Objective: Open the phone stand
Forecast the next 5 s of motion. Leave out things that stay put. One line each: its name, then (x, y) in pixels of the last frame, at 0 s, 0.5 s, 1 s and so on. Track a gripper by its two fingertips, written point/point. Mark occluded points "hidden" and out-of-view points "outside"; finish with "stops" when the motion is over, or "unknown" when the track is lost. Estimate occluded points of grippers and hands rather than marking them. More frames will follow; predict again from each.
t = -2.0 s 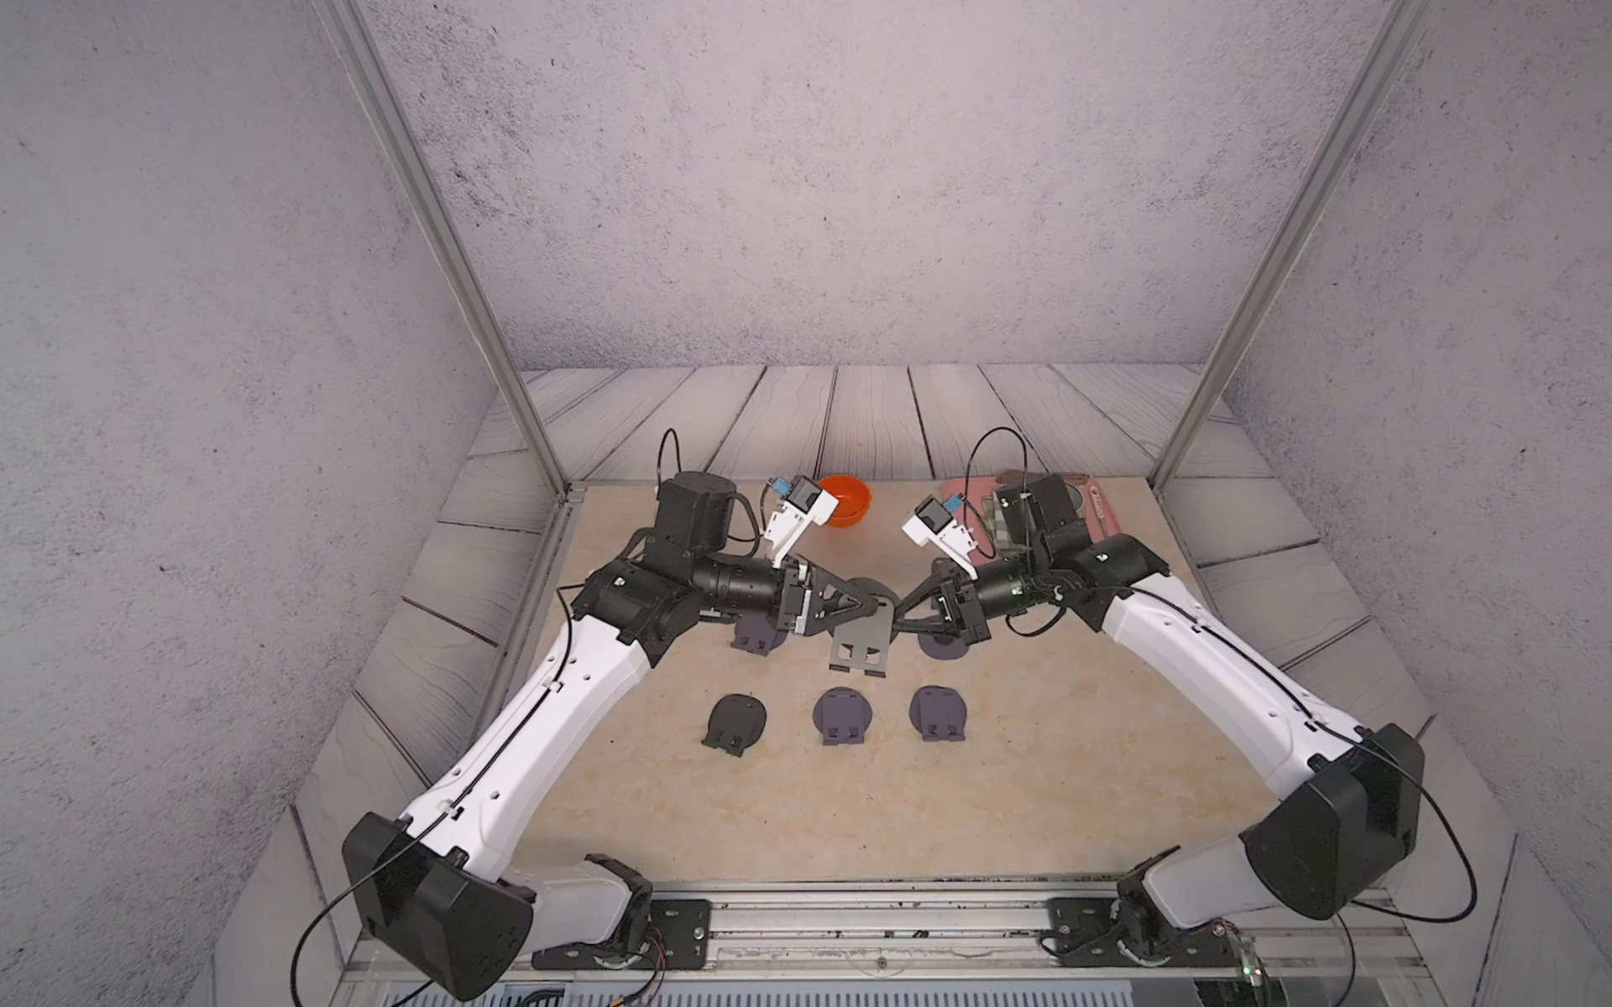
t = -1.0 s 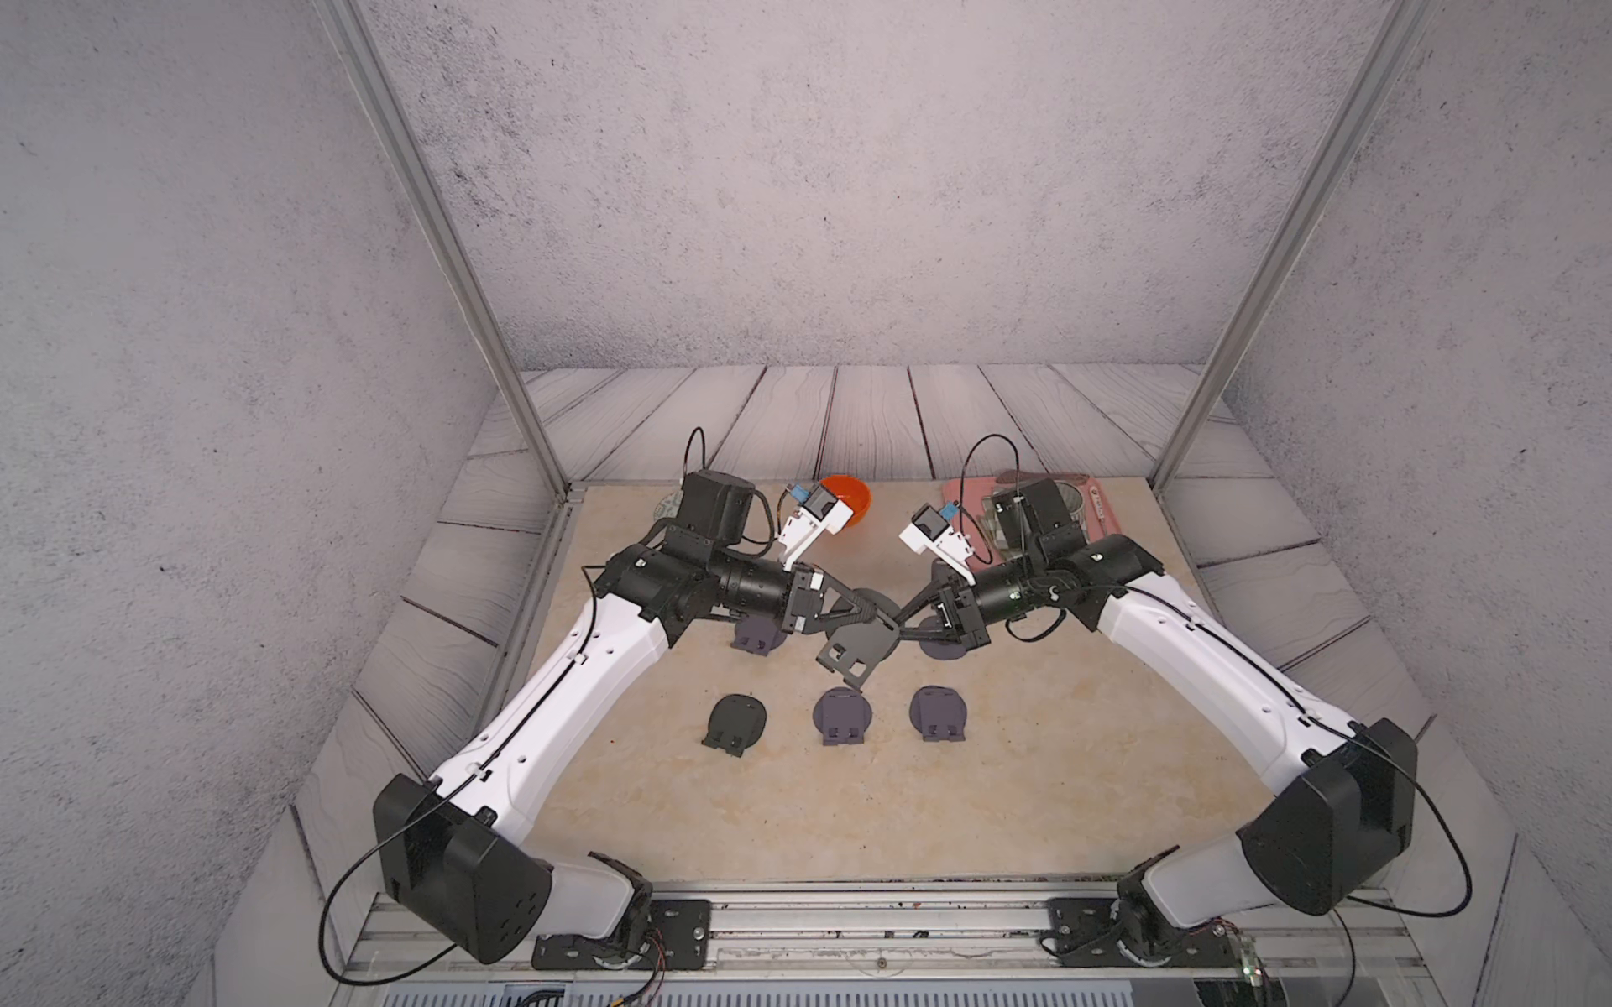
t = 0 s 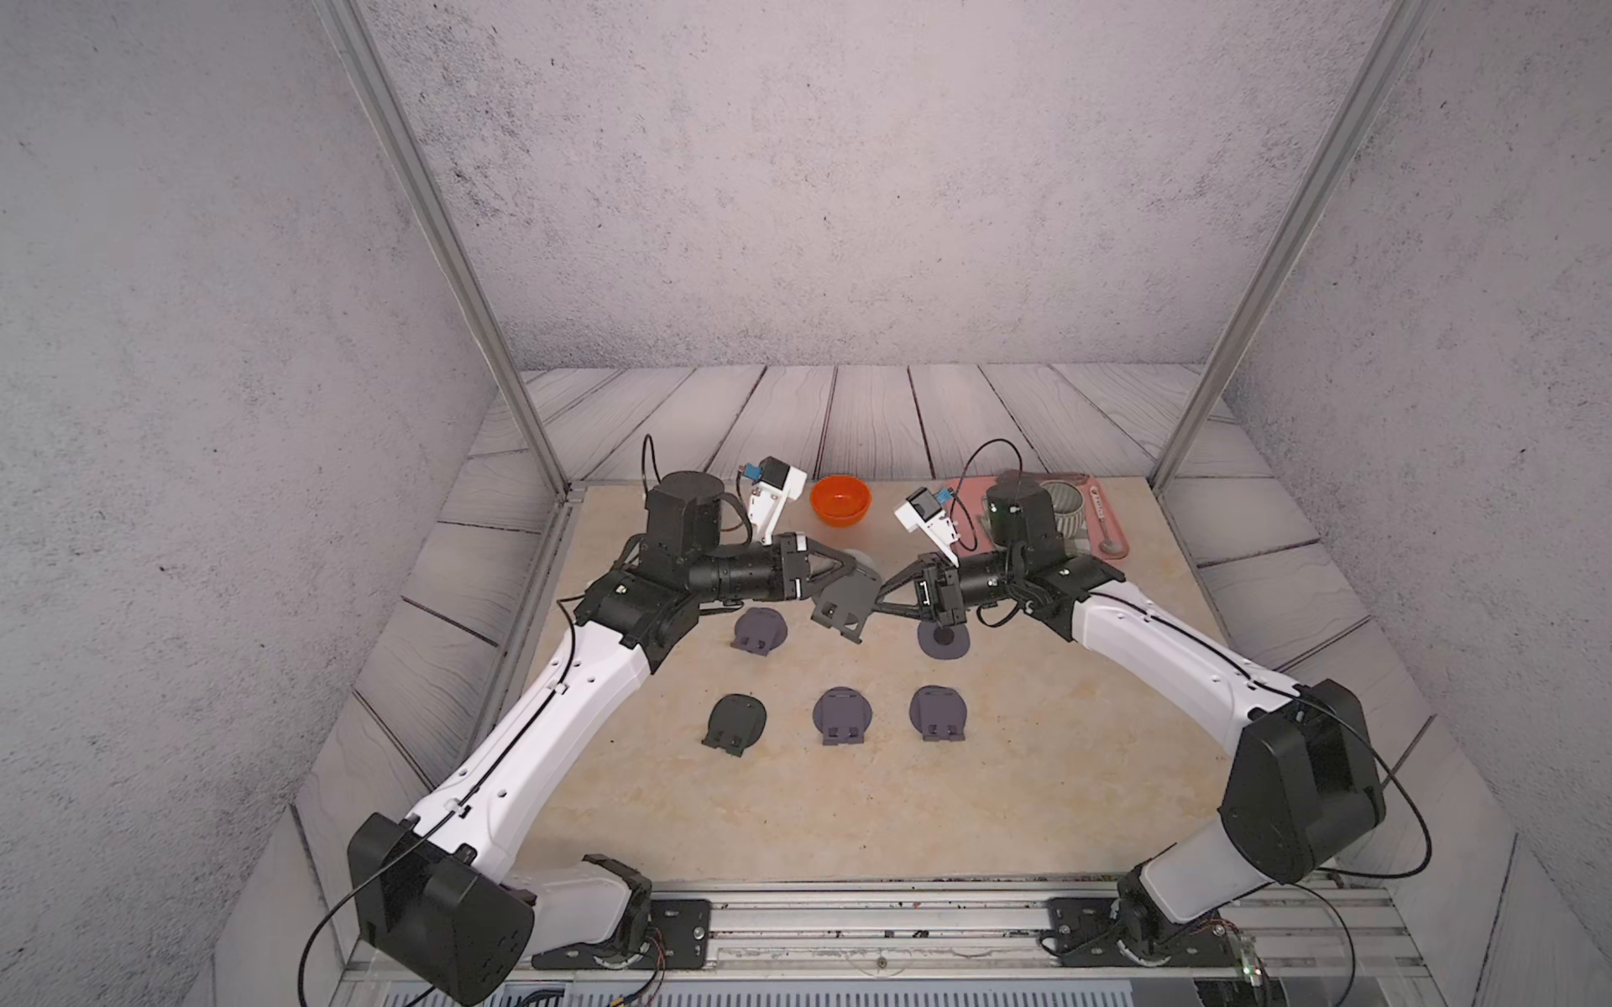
robot's left gripper: (847, 555)/(847, 554) (824, 567)/(824, 567) (755, 499)/(756, 499) (805, 585)/(805, 585) (832, 613)/(832, 613) (794, 612)/(794, 612) (819, 610)/(819, 610) (773, 606)/(773, 606) (801, 593)/(801, 593) stops

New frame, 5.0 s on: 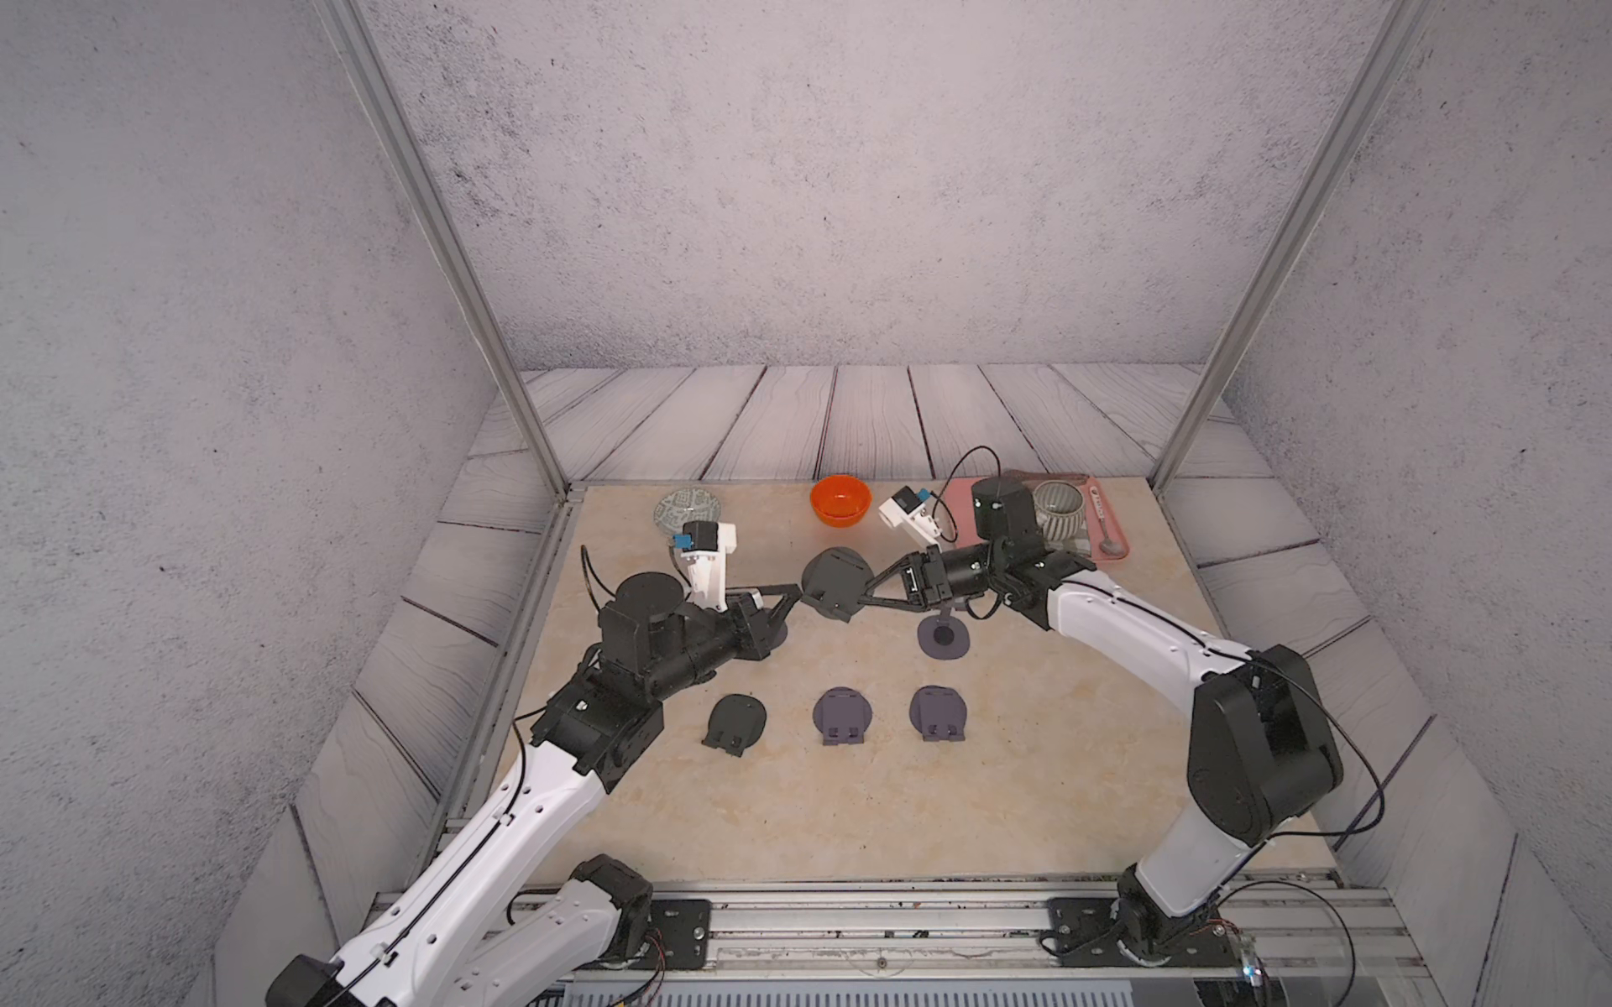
robot's left gripper: (796, 590)/(796, 590) (793, 580)/(793, 580) (818, 586)/(818, 586) (826, 595)/(826, 595) (804, 560)/(828, 558) (809, 555)/(828, 558) (828, 570)/(845, 573) (848, 577)/(859, 580) (854, 570)/(855, 571) (835, 537)/(835, 537) (817, 547)/(818, 547)

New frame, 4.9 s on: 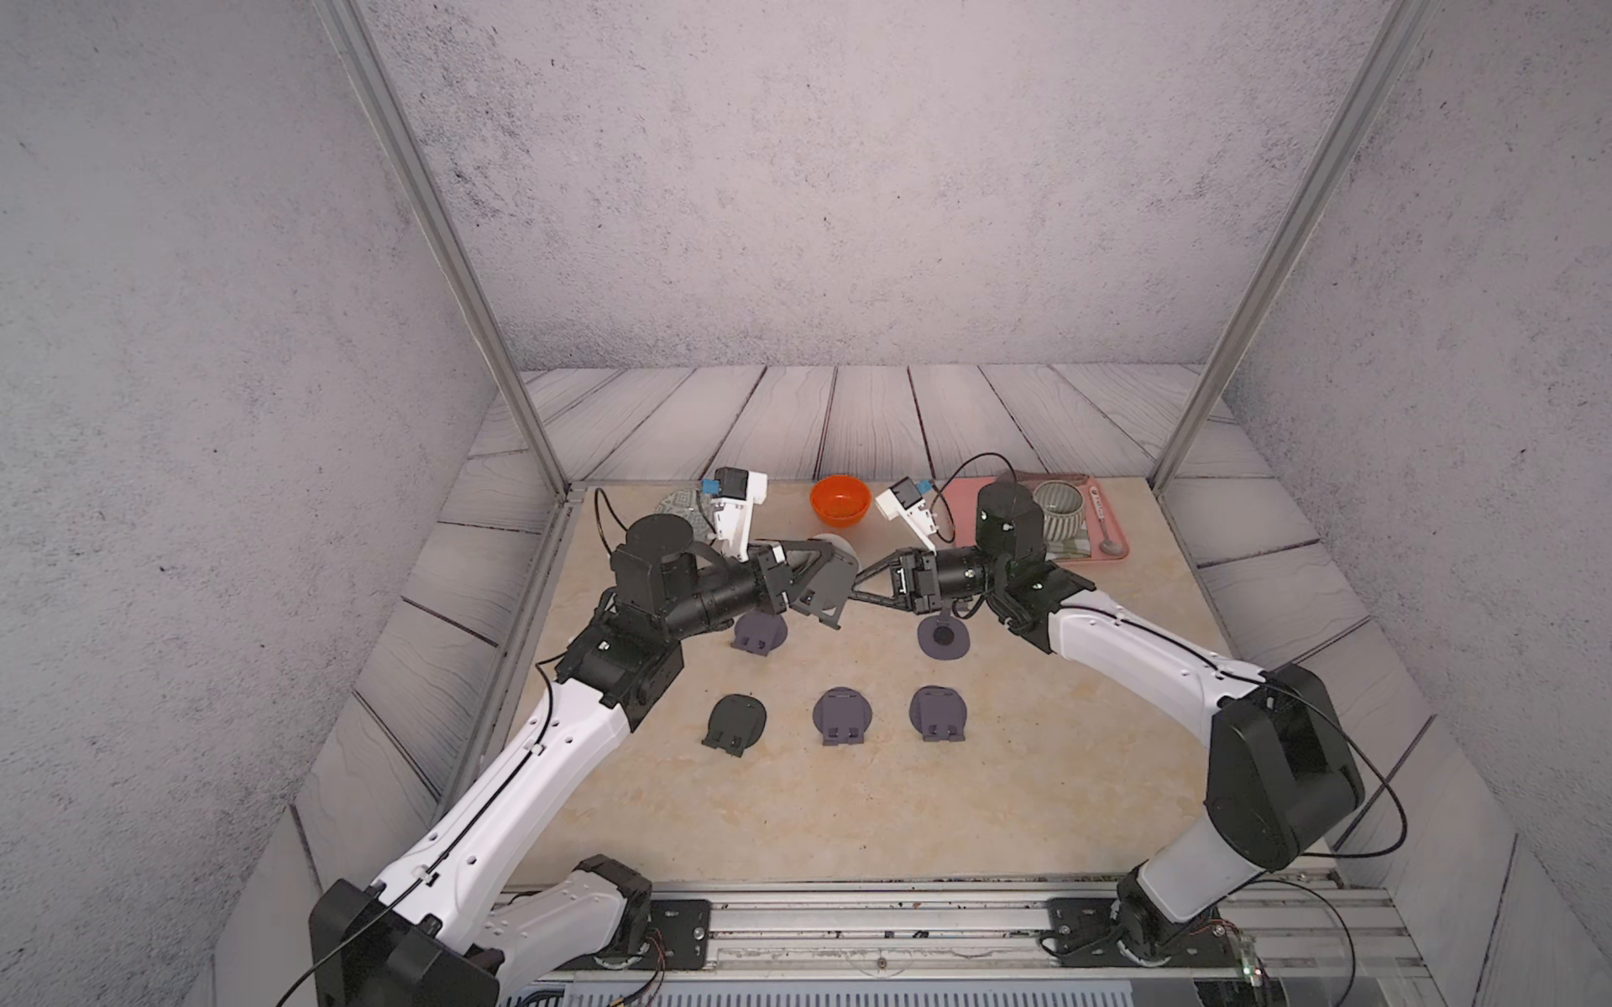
dark gray phone stand: (824, 577) (806, 579) (796, 582) (803, 549) (830, 576) (844, 591) (846, 593) (848, 595) (850, 591) (850, 573) (847, 564)
robot's left gripper: (823, 541)/(823, 541) (803, 543)/(803, 543) (787, 550)/(787, 550) (797, 509)/(798, 509) (789, 533)/(790, 533) (791, 521)/(831, 541) (841, 552)/(869, 572) (870, 576)/(870, 576) (874, 574)/(875, 574) (875, 544)/(876, 544) (869, 540)/(869, 540)
robot's right gripper: (845, 592)/(845, 592) (827, 590)/(827, 590) (814, 591)/(814, 591) (818, 564)/(818, 564) (846, 572)/(846, 572) (866, 605)/(866, 605) (866, 599)/(866, 599) (864, 598)/(864, 598) (865, 610)/(865, 610) (864, 594)/(864, 594) (857, 593)/(857, 593)

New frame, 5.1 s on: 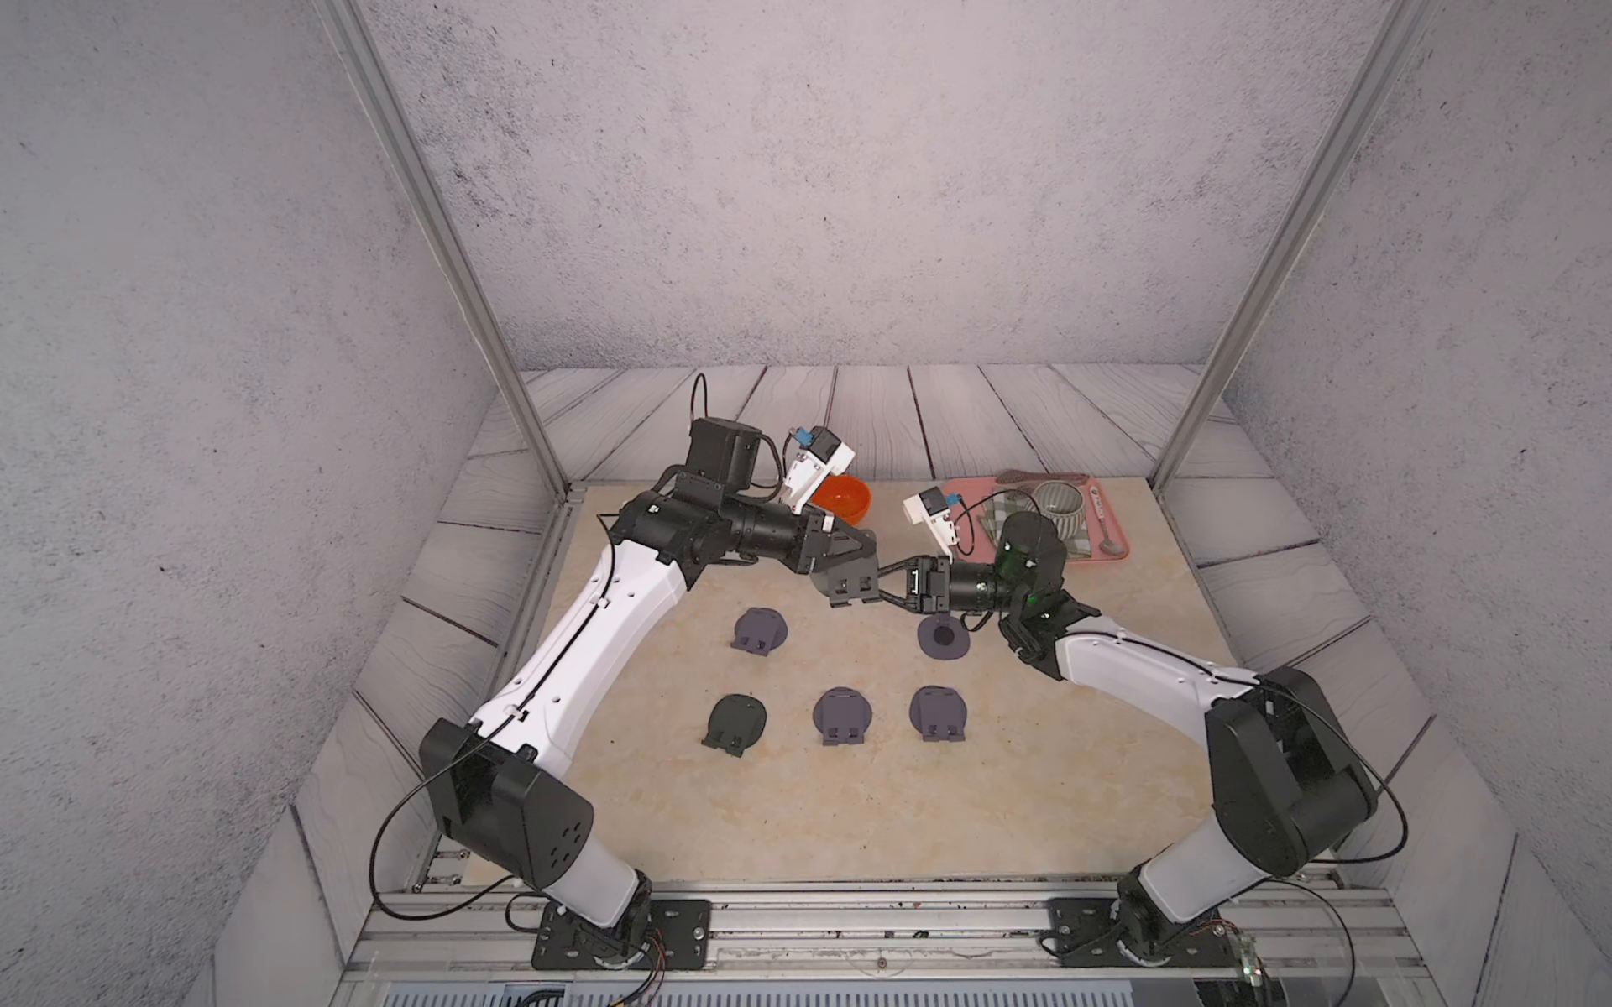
dark gray phone stand: (846, 564) (834, 569) (840, 569) (841, 583) (843, 589) stops
robot's left gripper: (868, 540)/(868, 540) (841, 507)/(842, 507) (873, 518)/(873, 518) (872, 541)/(873, 542) (873, 551)/(873, 551) (877, 564)/(877, 564) (877, 548)/(877, 548) (869, 558)/(870, 558) (871, 557)/(872, 557) (861, 563)/(872, 571) (845, 524)/(866, 535)
robot's right gripper: (855, 594)/(855, 594) (850, 622)/(850, 622) (850, 618)/(850, 618) (852, 627)/(852, 627) (853, 626)/(853, 626) (857, 633)/(857, 633) (867, 590)/(873, 596) (949, 523)/(960, 528) (956, 548)/(965, 553) stops

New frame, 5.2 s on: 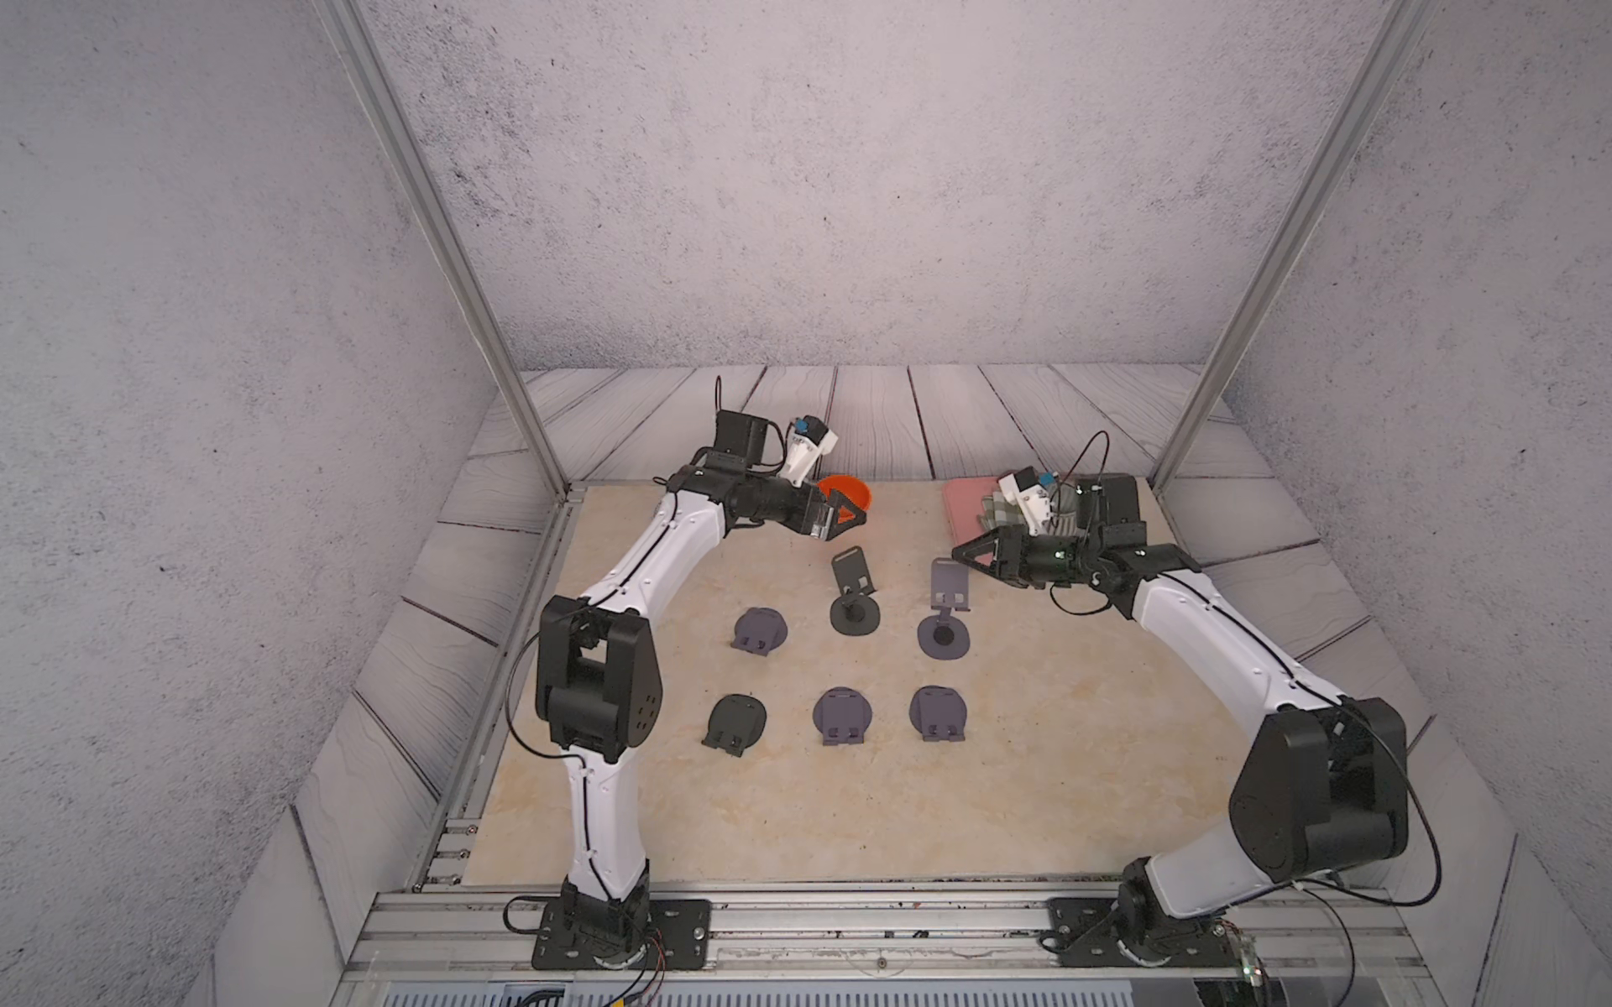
purple phone stand: (758, 629) (758, 629) (758, 629) (758, 629) (758, 629) (761, 630) (766, 632) (781, 640) (786, 618) (786, 577) (784, 577)
robot's left gripper: (826, 501)/(862, 517) (744, 591)/(768, 584) (751, 622)/(773, 614) (742, 615)/(765, 607) (747, 613)/(770, 603) (754, 618)/(777, 607) (763, 619)/(781, 610) (777, 631)/(781, 629) (786, 624)/(787, 624) (778, 554)/(778, 554) (769, 561)/(769, 561)
robot's right gripper: (955, 553)/(964, 557) (930, 560)/(939, 562) (921, 573)/(929, 574) (918, 576)/(925, 578) (916, 577)/(924, 578) (916, 577)/(924, 579) (916, 577)/(923, 579) (916, 576)/(923, 578) (916, 577)/(923, 579) (915, 578)/(923, 580) (866, 591)/(872, 589)

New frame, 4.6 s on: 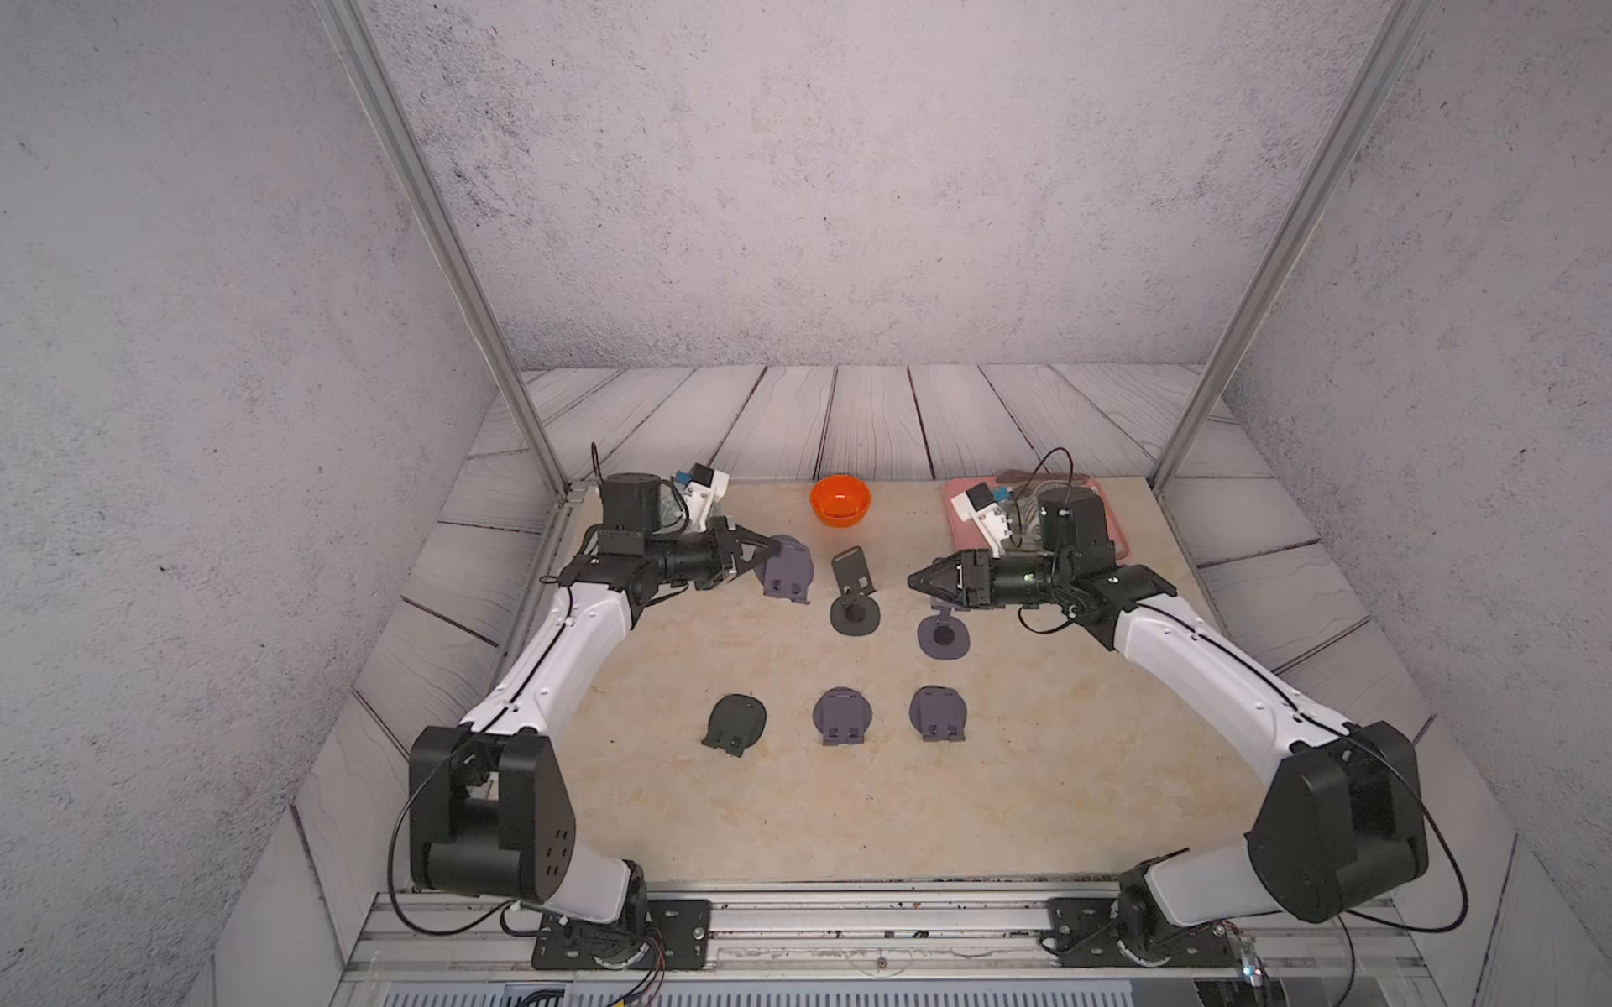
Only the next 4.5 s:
purple phone stand: (786, 569) (783, 579) (782, 582) (784, 587) (785, 589) (784, 591) (787, 601) (790, 610) (791, 598) (783, 588)
robot's left gripper: (778, 547)/(779, 547) (764, 560)/(764, 559) (763, 564)/(763, 564) (764, 567)/(764, 566) (769, 569)/(769, 569) (769, 569)/(769, 569) (777, 590)/(785, 587) (787, 586)/(787, 586) (787, 565)/(787, 565) (779, 538)/(779, 538)
robot's right gripper: (909, 582)/(917, 583) (852, 597)/(859, 595) (825, 603)/(831, 602) (807, 614)/(813, 614) (792, 604)/(796, 605) (792, 604)/(792, 604) (799, 621)/(799, 621) (803, 625)/(803, 625) (804, 616)/(804, 616) (800, 606)/(800, 606)

